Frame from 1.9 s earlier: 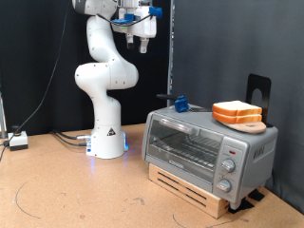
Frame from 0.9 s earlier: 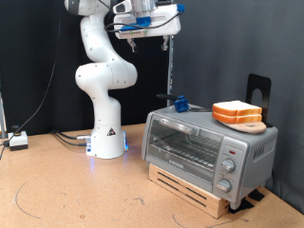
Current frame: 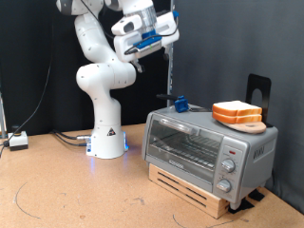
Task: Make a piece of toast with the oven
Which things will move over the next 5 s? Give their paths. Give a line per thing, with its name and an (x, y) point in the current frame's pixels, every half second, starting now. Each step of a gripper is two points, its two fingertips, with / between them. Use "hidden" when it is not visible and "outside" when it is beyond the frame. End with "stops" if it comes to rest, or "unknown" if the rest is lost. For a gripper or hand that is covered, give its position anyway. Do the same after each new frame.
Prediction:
glass toaster oven door: (182, 150) (182, 150) (182, 150) (182, 150) (182, 150) (182, 150) (182, 150) (180, 151) (177, 153) (173, 157) (171, 161)
gripper: (144, 70)/(166, 60) (150, 77)/(171, 65) (152, 94)/(173, 82) (152, 99)/(172, 87) (151, 111)/(171, 100) (151, 116)/(170, 104) (151, 128)/(171, 118) (145, 132)/(165, 122) (134, 136)/(156, 127) (123, 143)/(148, 136) (119, 153)/(145, 147)

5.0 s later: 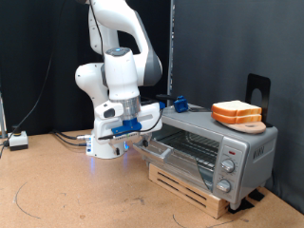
glass toaster oven door: (171, 161) (173, 158) (173, 157) (173, 158) (173, 158) (172, 159) (172, 159) (171, 160) (171, 161) (169, 163) (165, 172)
gripper: (119, 153)/(145, 147) (125, 160)/(150, 152) (131, 158)/(156, 149) (132, 158)/(157, 149) (132, 157)/(157, 148) (133, 157)/(158, 148) (133, 157)/(158, 148) (126, 161)/(152, 154) (125, 163)/(151, 156) (125, 163)/(151, 154) (122, 162)/(149, 154)

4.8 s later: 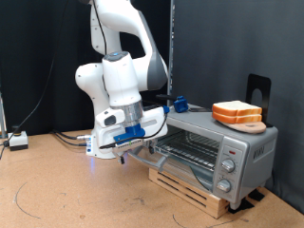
glass toaster oven door: (168, 165) (162, 183) (159, 190) stops
gripper: (124, 162)/(151, 154) (119, 164)/(146, 156) (101, 166)/(129, 160) (110, 158)/(135, 147) (119, 129)/(140, 111) (127, 116)/(146, 96) (147, 92)/(154, 71) (152, 84)/(155, 68) (163, 63)/(159, 54) (166, 50)/(160, 45) (162, 48)/(158, 43)

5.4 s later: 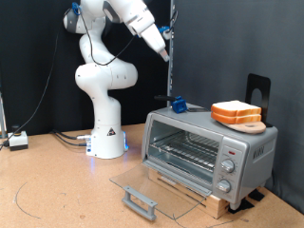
gripper: (167, 60)/(163, 57) (169, 77)/(163, 72) (176, 88)/(170, 83) (180, 99)/(174, 93) (181, 106)/(175, 99) (183, 108)/(176, 100) (183, 108)/(177, 102) (182, 108)/(178, 103) (181, 108)/(178, 104) (183, 110)/(177, 103) (183, 110)/(177, 104)

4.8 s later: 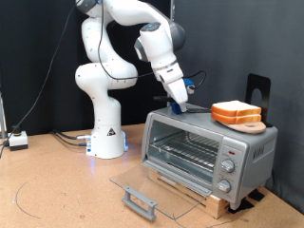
spatula with blue grip block: (181, 105) (181, 105) (181, 106) (180, 98) (179, 90) (171, 87) (159, 87) (148, 87) (155, 96) (161, 102) (168, 104)
gripper: (183, 110)/(177, 103) (182, 111)/(176, 104) (180, 109)/(177, 106) (182, 101)/(179, 98) (182, 90)/(179, 87) (162, 91)/(161, 89) (139, 94)/(140, 91) (144, 91)/(144, 89) (152, 99)/(150, 96) (156, 107)/(154, 103) (167, 110)/(163, 107)

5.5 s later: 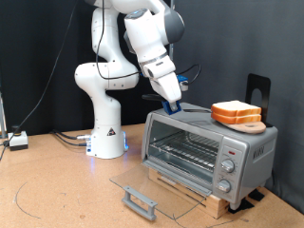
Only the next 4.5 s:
spatula with blue grip block: (175, 105) (179, 107) (182, 105) (189, 107) (199, 108) (207, 107) (210, 106) (206, 102) (193, 102) (167, 102)
slice of bread: (236, 108) (236, 108) (237, 107) (237, 108) (237, 108) (237, 107) (239, 104) (238, 98) (225, 95) (200, 96)
gripper: (173, 109)/(170, 106) (177, 111)/(173, 108) (181, 109)/(177, 106) (183, 108)/(179, 105) (197, 112)/(192, 108) (205, 111)/(200, 108) (207, 110)/(203, 106) (203, 106)/(200, 103) (190, 106)/(187, 101) (162, 108)/(160, 103)

